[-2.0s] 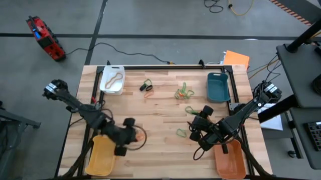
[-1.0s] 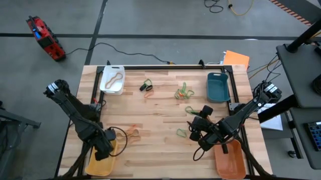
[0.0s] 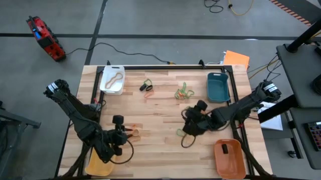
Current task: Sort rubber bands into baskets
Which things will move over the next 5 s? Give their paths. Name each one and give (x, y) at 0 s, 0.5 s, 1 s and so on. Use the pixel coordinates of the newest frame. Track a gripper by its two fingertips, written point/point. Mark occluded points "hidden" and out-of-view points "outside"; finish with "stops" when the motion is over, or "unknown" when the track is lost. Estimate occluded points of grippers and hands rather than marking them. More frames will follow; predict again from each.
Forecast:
robot's left gripper: (133, 130)/(133, 134) (145, 130)/(145, 133) (147, 117)/(147, 120) (147, 112)/(147, 115) stops
robot's right gripper: (183, 117)/(187, 110) (181, 106)/(186, 101) (181, 92)/(187, 88) (188, 89)/(194, 86) (187, 96)/(193, 93) (185, 97)/(190, 94) (185, 97)/(188, 95) (187, 95)/(187, 95) (186, 91)/(186, 91) (186, 96)/(188, 94) (185, 98)/(188, 95)

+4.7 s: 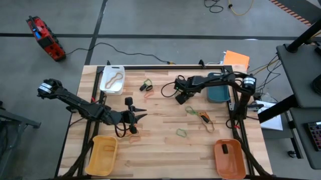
robot's right gripper: (185, 96)/(188, 94) (185, 97)/(187, 95) (186, 96)/(186, 96) (186, 93)/(186, 93) (185, 91)/(185, 91) (184, 91)/(185, 90) (182, 94)/(185, 91) (179, 103)/(182, 99) (178, 101)/(180, 97) (178, 102)/(180, 99) (180, 100)/(180, 100)

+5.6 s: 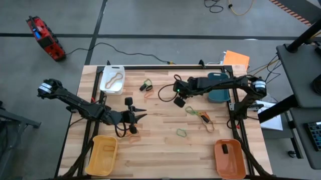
robot's right gripper: (181, 93)/(181, 93) (193, 86)/(193, 86) (207, 81)/(207, 81) (215, 79)/(215, 79) (215, 80)/(215, 80) (214, 79)/(216, 78) (209, 80)/(213, 77) (191, 89)/(194, 86) (177, 107)/(179, 104) (170, 120)/(171, 116) (171, 120)/(172, 117)

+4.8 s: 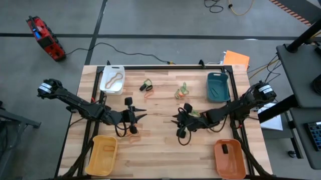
robot's left gripper: (147, 110)/(147, 113) (147, 111)/(148, 114) (146, 116)/(146, 119) (135, 127)/(135, 129) (132, 128)/(132, 131) (131, 129)/(131, 132) (130, 129)/(131, 132) (130, 126)/(130, 128) (130, 127)/(130, 127) (130, 125)/(130, 125) (128, 127)/(128, 127)

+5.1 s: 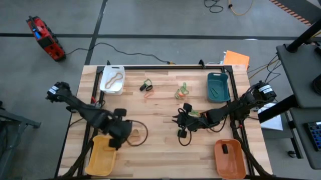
robot's left gripper: (125, 129)/(125, 129) (106, 135)/(106, 135) (105, 141)/(105, 141) (107, 142)/(107, 143) (112, 138)/(112, 142) (129, 134)/(128, 138) (130, 124)/(130, 128) (126, 111)/(127, 114) (125, 107)/(126, 110) stops
robot's right gripper: (172, 120)/(172, 118) (172, 120)/(172, 118) (171, 120)/(172, 118) (171, 120)/(172, 118) (171, 119)/(171, 117) (165, 105)/(166, 103) (165, 93)/(166, 91) (165, 82)/(165, 80) (153, 85)/(153, 84) (149, 86)/(149, 84) (149, 89)/(150, 87)

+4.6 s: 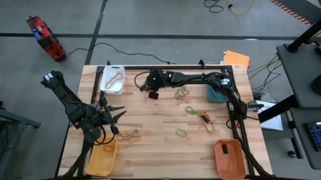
robot's right gripper: (148, 86)/(149, 85) (149, 89)/(149, 87) (149, 88)/(149, 86) (148, 91)/(149, 87) (147, 91)/(149, 87) (147, 91)/(148, 87) (149, 91)/(149, 91) (151, 85)/(151, 85) (169, 103)/(169, 103) (196, 137)/(196, 137) (221, 151)/(221, 151)

